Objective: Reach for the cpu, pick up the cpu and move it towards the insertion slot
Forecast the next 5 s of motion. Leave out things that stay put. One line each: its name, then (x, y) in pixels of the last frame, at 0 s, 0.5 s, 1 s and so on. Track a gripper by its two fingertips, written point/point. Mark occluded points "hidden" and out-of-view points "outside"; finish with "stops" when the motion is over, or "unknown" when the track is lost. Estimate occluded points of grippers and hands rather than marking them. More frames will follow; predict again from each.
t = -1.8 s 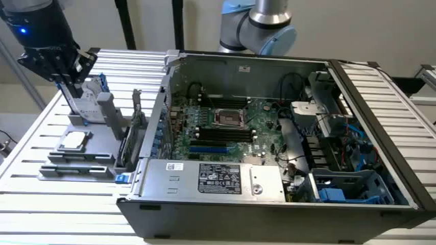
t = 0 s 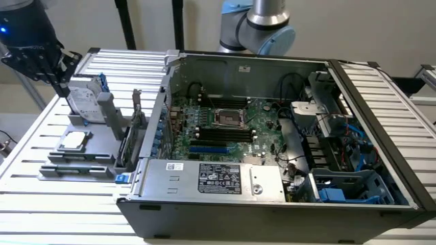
gripper: (65, 95)/(65, 95) (55, 95)/(55, 95) (48, 94)/(48, 94) (48, 94)/(48, 94) (48, 94)/(48, 94) (48, 94)/(48, 94) (54, 94)/(42, 94) (58, 94)/(37, 93) (61, 93)/(33, 92) (64, 96)/(34, 95) (66, 99)/(36, 99)

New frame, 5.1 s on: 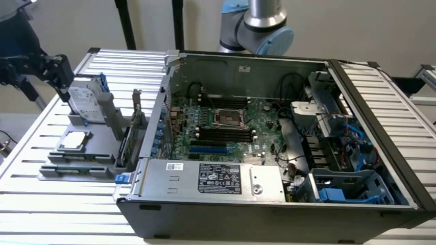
gripper: (66, 100)/(37, 99) (68, 103)/(39, 103) (69, 107)/(41, 106) (71, 110)/(43, 109) (72, 113)/(45, 112) (74, 116)/(47, 115) (76, 119)/(49, 118) (77, 121)/(51, 121) (79, 125)/(53, 124) (80, 127)/(55, 127) (81, 130)/(56, 130)

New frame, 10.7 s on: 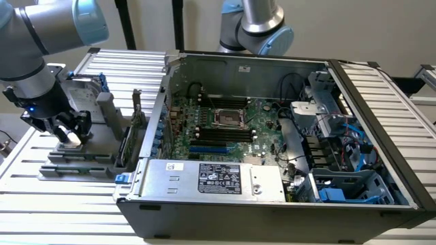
silver square CPU: (74, 140) (74, 140) (73, 139) (72, 138) (69, 134) (66, 128) (63, 122) (62, 115) (65, 109) (68, 103) (71, 97)
gripper: (83, 141)/(66, 140) (83, 141)/(65, 140) (83, 140)/(65, 140) (81, 139)/(63, 138) (80, 135)/(61, 134) (77, 129)/(58, 128) (74, 123)/(55, 122) (73, 118)/(53, 117) (74, 113)/(53, 112) (78, 106)/(57, 105) (85, 99)/(63, 97)

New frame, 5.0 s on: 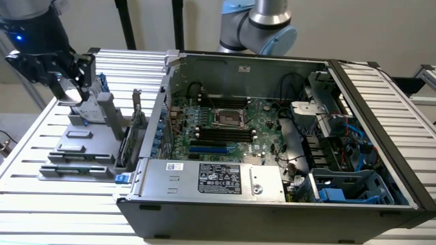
silver square CPU: (71, 97) (80, 92) (90, 89) (101, 87) (112, 86) (124, 85) (136, 83) (148, 83) (160, 83) (172, 83) (184, 84)
gripper: (85, 99)/(63, 97) (93, 92)/(71, 91) (104, 90)/(81, 89) (115, 89)/(92, 88) (126, 87)/(103, 86) (137, 86)/(114, 84) (149, 85)/(126, 83) (160, 85)/(137, 84) (172, 85)/(149, 84) (184, 85)/(161, 84) (195, 86)/(172, 85)

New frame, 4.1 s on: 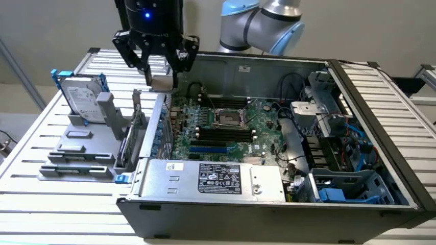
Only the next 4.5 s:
silver square CPU: (162, 83) (174, 83) (186, 84) (197, 85) (208, 86) (218, 86) (226, 84) (231, 80) (234, 76) (235, 73)
gripper: (174, 85)/(151, 84) (186, 86)/(163, 84) (198, 86)/(175, 85) (209, 88)/(187, 86) (220, 88)/(198, 87) (229, 88)/(209, 86) (237, 85)/(216, 84) (242, 82)/(222, 81) (244, 77)/(225, 76) (245, 74)/(226, 73)

